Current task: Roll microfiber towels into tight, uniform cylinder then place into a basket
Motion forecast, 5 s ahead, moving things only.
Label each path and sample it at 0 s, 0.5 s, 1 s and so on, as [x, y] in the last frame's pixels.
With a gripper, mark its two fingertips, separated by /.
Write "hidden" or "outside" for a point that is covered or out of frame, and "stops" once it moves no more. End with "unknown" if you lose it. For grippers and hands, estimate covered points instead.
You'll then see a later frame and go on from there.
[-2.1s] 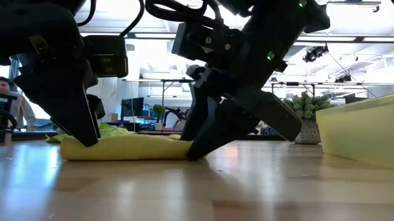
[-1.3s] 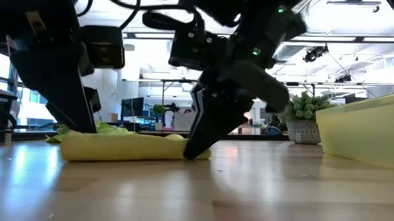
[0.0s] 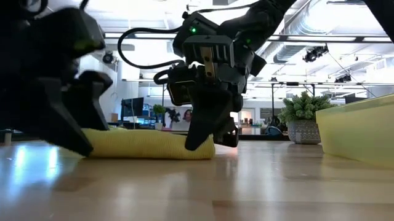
yellow microfiber towel: [146, 144] [144, 145] [132, 145] [119, 145] [112, 145] [112, 145] [111, 145] [110, 146] [109, 147] stops
robot's left gripper: [112, 129]/[94, 136] [94, 152]/[92, 151] [60, 151]/[59, 151] [61, 158]/[61, 158] stops
robot's right gripper: [191, 150]/[191, 150] [190, 145]/[191, 150] [187, 117]/[180, 119] [193, 119]/[183, 114] [179, 151]/[167, 135] [185, 148]/[178, 137] [179, 138]/[174, 133] [180, 151]/[176, 143] [168, 132]/[165, 121] [168, 161]/[163, 146] [168, 166]/[160, 149]

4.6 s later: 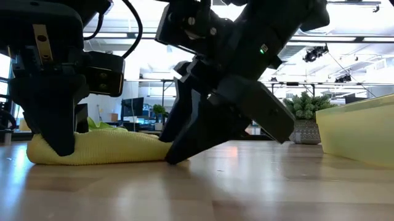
yellow microfiber towel: [107, 148] [107, 148] [108, 149] [110, 146] [114, 145] [118, 145] [116, 147] [114, 148] stops
robot's left gripper: [62, 157]/[62, 156] [64, 154]/[64, 154] [60, 148]/[60, 147] [55, 123]/[52, 117] [49, 42]/[36, 31] [68, 80]/[37, 65] [82, 136]/[53, 139] [71, 157]/[42, 160] [69, 159]/[41, 161] [70, 160]/[43, 161] [71, 159]/[45, 160]
robot's right gripper: [168, 161]/[162, 143] [167, 165]/[161, 151] [166, 164]/[163, 158] [177, 180]/[177, 180] [181, 154]/[181, 154] [179, 154]/[179, 154] [177, 153]/[177, 154] [181, 95]/[179, 112] [181, 103]/[172, 97] [186, 124]/[173, 111] [190, 155]/[177, 139]

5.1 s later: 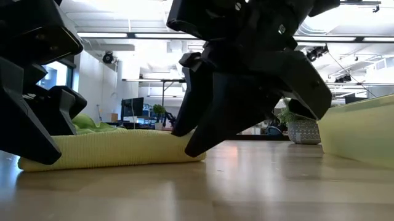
yellow microfiber towel: [113, 149] [110, 150] [113, 144] [117, 139] [130, 143] stops
robot's left gripper: [71, 159]/[45, 160] [72, 155]/[46, 156] [67, 139]/[39, 135] [77, 78]/[46, 67] [79, 96]/[49, 94] [90, 138]/[70, 144] [75, 156]/[68, 155] [76, 159]/[75, 157] [79, 159]/[78, 157] stops
robot's right gripper: [188, 153]/[175, 138] [184, 166]/[174, 150] [186, 165]/[185, 164] [195, 165]/[194, 166] [192, 151]/[192, 152] [188, 148]/[189, 153] [190, 94]/[185, 104] [191, 106]/[183, 100] [193, 146]/[184, 135] [196, 118]/[188, 112] [194, 147]/[188, 136]

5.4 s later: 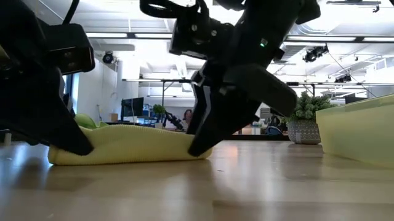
robot's left gripper: [76, 155]/[75, 153] [74, 152]/[71, 150] [55, 141]/[41, 143] [54, 65]/[23, 51] [96, 131]/[77, 137] [82, 154]/[65, 153] [86, 157]/[80, 151] [87, 157]/[83, 149] [87, 156]/[83, 148] [77, 124]/[64, 114] [80, 69]/[49, 56]
robot's right gripper: [190, 153]/[186, 144] [195, 170]/[194, 166] [199, 175]/[198, 175] [198, 164]/[198, 164] [192, 158]/[192, 158] [195, 125]/[190, 136] [198, 108]/[188, 100] [190, 130]/[182, 118] [187, 165]/[178, 149] [192, 176]/[191, 173] [188, 178]/[188, 178]

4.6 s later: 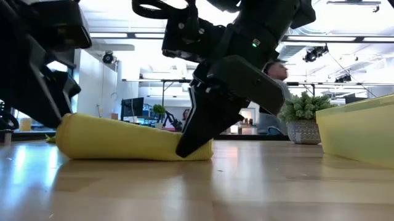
yellow microfiber towel: [133, 141] [128, 140] [127, 145] [130, 145] [129, 142] [129, 144] [163, 125] [220, 94] [304, 81] [385, 96] [389, 100]
pale yellow plastic basket: [363, 131] [363, 131] [363, 131] [363, 131] [363, 131] [363, 131] [363, 131] [363, 131] [363, 131] [374, 131] [379, 131]
robot's left gripper: [71, 119]/[54, 109] [86, 77]/[56, 70] [88, 145]/[68, 155] [80, 153]/[62, 159] [80, 153]/[64, 159] [80, 153]/[64, 159] [81, 152]/[65, 159] [80, 97]/[60, 85] [80, 85]/[60, 69] [83, 84]/[65, 67] [95, 91]/[84, 77]
robot's right gripper: [192, 175]/[192, 174] [186, 175]/[186, 175] [181, 170]/[181, 171] [188, 113]/[180, 116] [162, 118]/[158, 109] [124, 151]/[130, 137] [134, 161]/[135, 158] [177, 130]/[177, 130] [303, 52]/[302, 52] outside outside

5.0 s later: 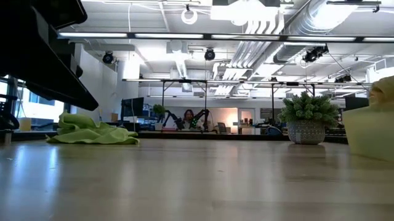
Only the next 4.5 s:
green microfiber towel: [91, 131] [91, 131] [91, 131] [91, 131] [91, 131] [92, 132] [114, 135] [118, 142] [113, 146] [115, 146]
robot's left gripper: [95, 91]/[84, 77] [96, 91]/[84, 77] [96, 91]/[84, 77] [110, 93]/[104, 81] [148, 94]/[157, 91] [106, 130]/[117, 132] [139, 137]/[149, 135] [121, 145]/[119, 139] [48, 60]/outside outside
robot's right gripper: outside outside outside outside outside/[393, 22] outside outside outside outside outside

